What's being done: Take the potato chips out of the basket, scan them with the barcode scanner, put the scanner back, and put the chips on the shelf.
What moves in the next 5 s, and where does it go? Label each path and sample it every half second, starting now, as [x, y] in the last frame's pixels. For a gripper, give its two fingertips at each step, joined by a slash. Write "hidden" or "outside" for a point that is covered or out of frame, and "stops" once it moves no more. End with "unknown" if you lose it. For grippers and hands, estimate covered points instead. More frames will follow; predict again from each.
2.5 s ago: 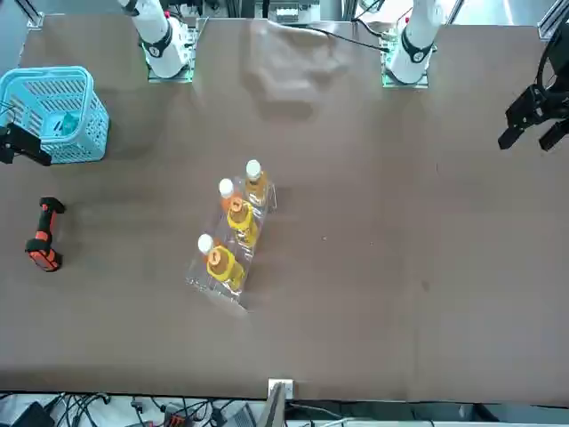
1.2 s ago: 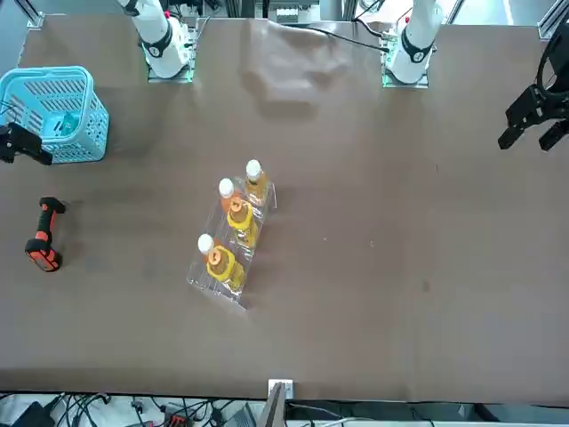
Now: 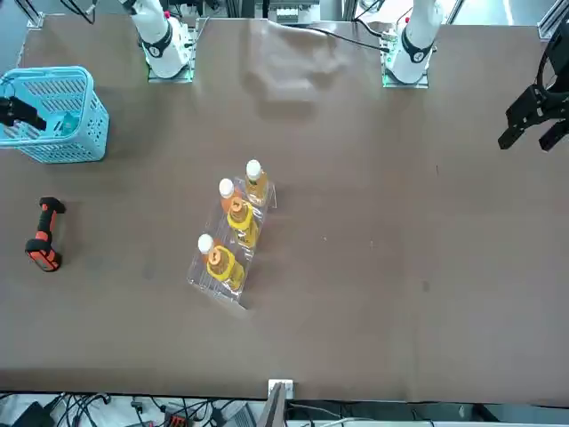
left gripper: [44, 131]/[46, 123] [49, 113]/[51, 106] [54, 115]/[56, 108] [57, 126]/[60, 119] [59, 129]/[62, 122] [60, 130]/[65, 121] [64, 131]/[68, 122] [68, 131]/[72, 122] stops

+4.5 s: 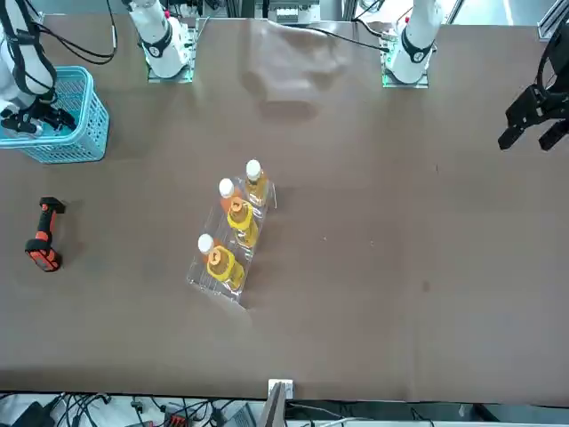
teal potato chip bag: [67, 125] [67, 125] [67, 125] [67, 125] [67, 125] [67, 126] [60, 128] [49, 126] [44, 122] [47, 114] [35, 109]
left gripper: [71, 133]/[76, 124] [71, 133]/[76, 124] [72, 133]/[76, 125] [72, 133]/[76, 126] [72, 133]/[76, 127] [72, 133]/[75, 128] [68, 133]/[70, 127] [58, 126]/[61, 121] [55, 119]/[58, 114] [58, 109]/[60, 104] [45, 104]/[48, 99]

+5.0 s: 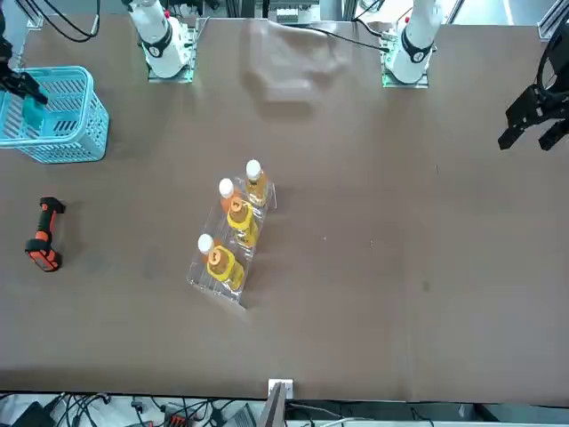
teal potato chip bag: [35, 109] [32, 126] [53, 153] [83, 179] [110, 202] [125, 210] [130, 213] [132, 213] stops
left gripper: [45, 104]/[48, 99] [43, 121]/[46, 116] [64, 146]/[67, 140] [95, 172]/[97, 166] [121, 197]/[123, 190] [135, 207]/[137, 202] [140, 211]/[141, 206] [142, 213]/[144, 206] stops

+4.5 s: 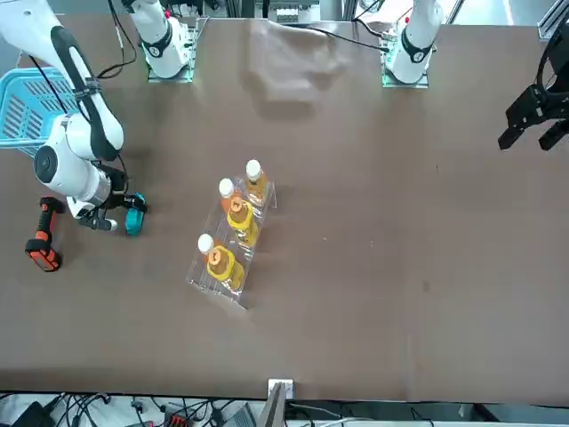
left gripper: [145, 213]/[147, 206] [145, 213]/[147, 206] [146, 213]/[147, 205] [141, 214]/[142, 206] [135, 216]/[135, 207] [119, 212]/[119, 204] [87, 205]/[89, 197] [60, 202]/[62, 193] [59, 206]/[61, 197] [58, 211]/[61, 202] [58, 214]/[62, 206]

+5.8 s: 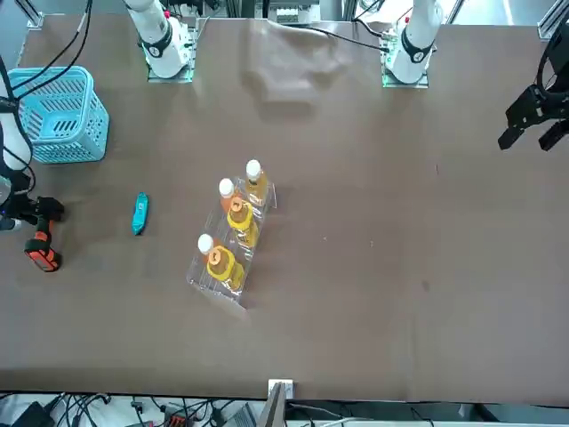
orange and black barcode scanner: [44, 236] [43, 236] [42, 236] [39, 234] [35, 231] [30, 229] [36, 225] [65, 231] [91, 225] [95, 205] [110, 190]
left gripper: [60, 221]/[63, 209] [60, 223]/[62, 212] [60, 224]/[61, 214] [57, 222]/[58, 212] [51, 218]/[52, 208] [45, 214]/[45, 204] [52, 212]/[52, 200] [83, 217]/[83, 206] [107, 213]/[108, 202] [110, 193]/[113, 182] [125, 179]/[130, 170]

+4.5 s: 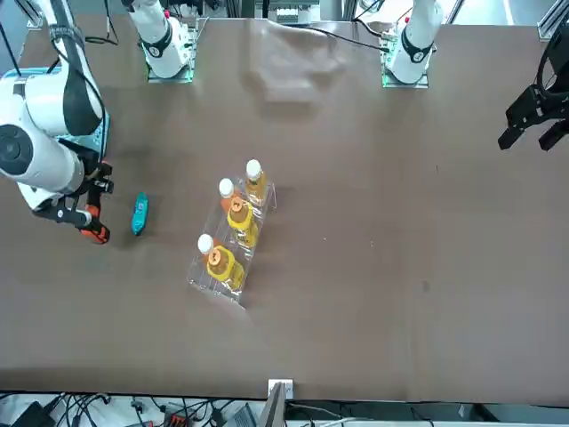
orange and black barcode scanner: [95, 205] [110, 190] [126, 189] [136, 186] [139, 182] [140, 181] [140, 181] [127, 187] [110, 196] [79, 206] [52, 212]
left gripper: [110, 193]/[113, 182] [125, 179]/[130, 170] [140, 179]/[146, 169] [150, 177]/[156, 167] [152, 173]/[159, 164] [153, 171]/[159, 162] [153, 171]/[159, 163] [141, 177]/[147, 167] [125, 183]/[131, 173] [95, 193]/[98, 181] [69, 198]/[69, 187]

